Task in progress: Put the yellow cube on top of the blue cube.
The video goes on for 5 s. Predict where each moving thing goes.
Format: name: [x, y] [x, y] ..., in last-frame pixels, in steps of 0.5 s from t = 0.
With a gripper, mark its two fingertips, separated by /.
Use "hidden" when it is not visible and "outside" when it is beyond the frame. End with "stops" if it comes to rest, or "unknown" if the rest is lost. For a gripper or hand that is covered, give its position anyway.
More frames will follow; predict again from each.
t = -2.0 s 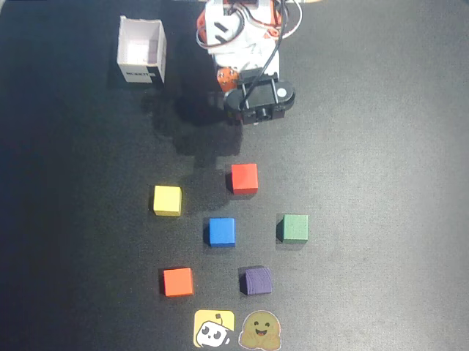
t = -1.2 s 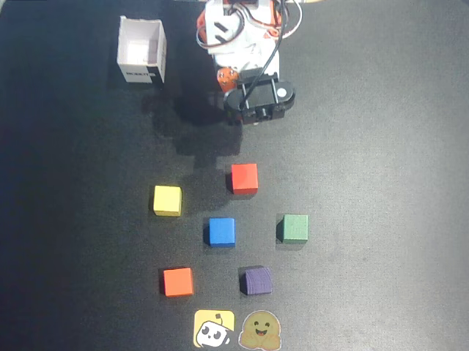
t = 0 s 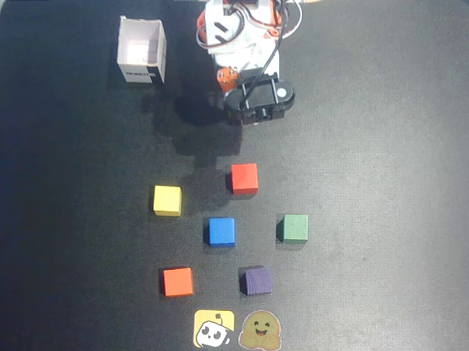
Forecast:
gripper: [245, 130]/[245, 129] [245, 130]/[245, 129] [245, 130]/[245, 129] [245, 130]/[245, 129] [245, 130]/[245, 129] [245, 130]/[245, 129] [244, 137]/[243, 130] [246, 174]/[241, 165] [230, 233]/[234, 220] [188, 235]/[195, 222] [161, 218]/[170, 206]

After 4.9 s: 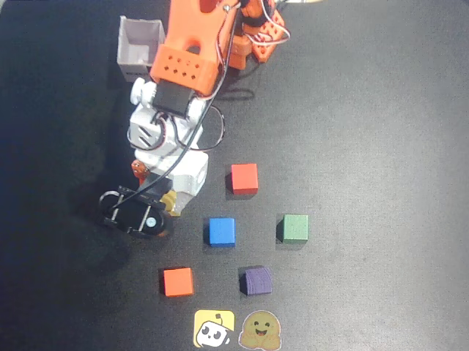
gripper: [161, 219]/[170, 207] [161, 216]/[174, 197] [168, 221]/[177, 201] [174, 217]/[182, 196] [167, 211]/[175, 191] [167, 210]/[174, 190] [167, 212]/[172, 199] [166, 209]/[172, 197] [201, 207]/[205, 195] [224, 219]/[227, 206] [224, 225]/[227, 212]

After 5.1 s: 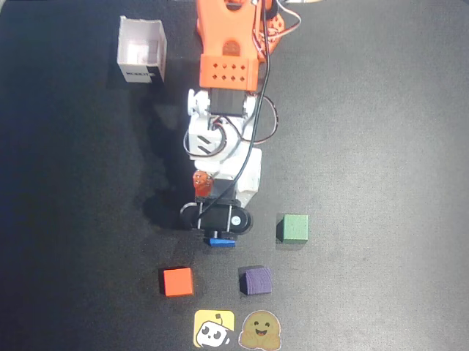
blue cube: [222, 232] [224, 234] [224, 239] [225, 240] [226, 240] [228, 242] hidden hidden hidden [229, 243] [229, 243]
gripper: [224, 226]/[227, 213] [225, 232]/[229, 219] [225, 237]/[228, 225] [225, 237]/[229, 225] [226, 238]/[230, 226] [226, 240]/[230, 228] [226, 245]/[230, 232] [227, 247]/[231, 234] [228, 248]/[234, 229] [231, 249]/[236, 231] [232, 217]/[234, 205]

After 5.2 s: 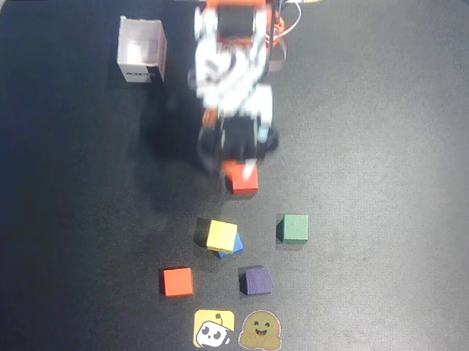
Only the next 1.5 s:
gripper: [234, 185]/[234, 184] [239, 149]/[239, 148] [239, 130]/[239, 129] [239, 130]/[239, 129]

